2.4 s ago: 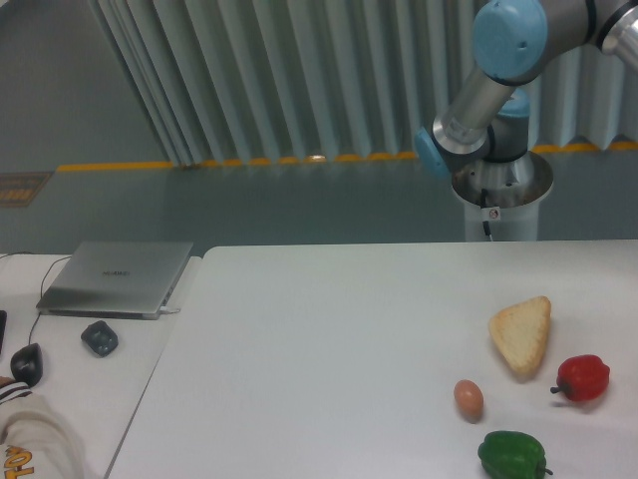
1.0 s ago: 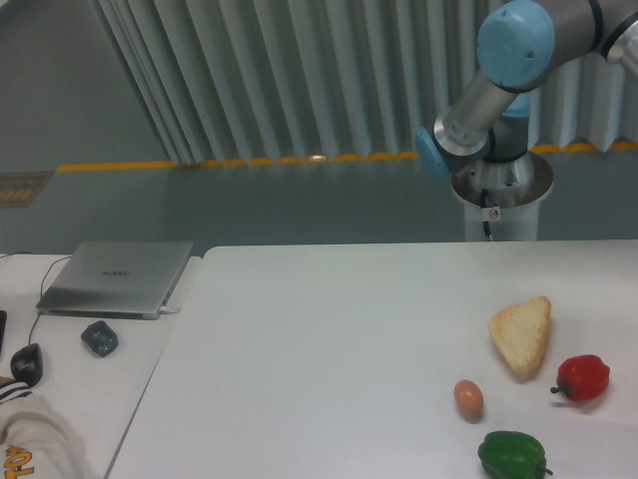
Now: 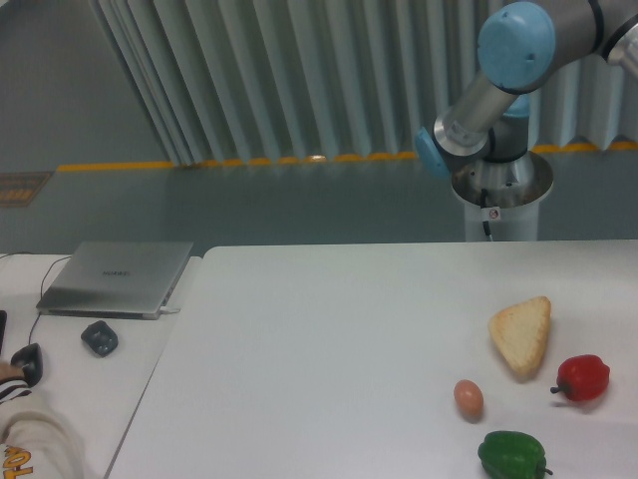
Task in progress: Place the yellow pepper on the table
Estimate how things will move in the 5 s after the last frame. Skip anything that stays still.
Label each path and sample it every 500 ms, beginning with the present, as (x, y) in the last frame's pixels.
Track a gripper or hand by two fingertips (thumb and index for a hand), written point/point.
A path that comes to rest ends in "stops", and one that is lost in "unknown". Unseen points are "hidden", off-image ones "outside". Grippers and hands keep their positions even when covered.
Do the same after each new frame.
yellow bell pepper: hidden hidden hidden hidden hidden hidden hidden (613, 351) (602, 367) (591, 384) (577, 405)
human hand: (0, 370)/(3, 361) (6, 359)/(16, 343) (10, 357)/(22, 340) (9, 357)/(21, 342) (8, 359)/(20, 343) (6, 360)/(15, 346) (5, 361)/(12, 346) (5, 358)/(13, 344) (6, 355)/(15, 340) (8, 351)/(17, 336) (8, 350)/(17, 335)
gripper: outside outside outside outside outside outside outside/(622, 347) outside/(599, 333) (624, 350)/(589, 329) (619, 388)/(573, 377) (602, 415)/(556, 404)

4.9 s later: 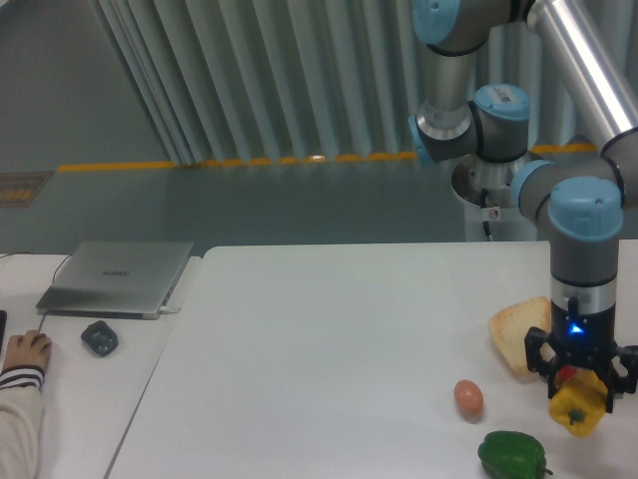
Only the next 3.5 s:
yellow bell pepper: (578, 402) (574, 415) (571, 423) (570, 426) stops
gripper: (604, 407)/(559, 396) (599, 424)/(554, 415) (598, 428)/(554, 419) (598, 429)/(548, 419) (604, 427)/(541, 415) (627, 411)/(564, 398) outside/(623, 324) outside/(633, 312)

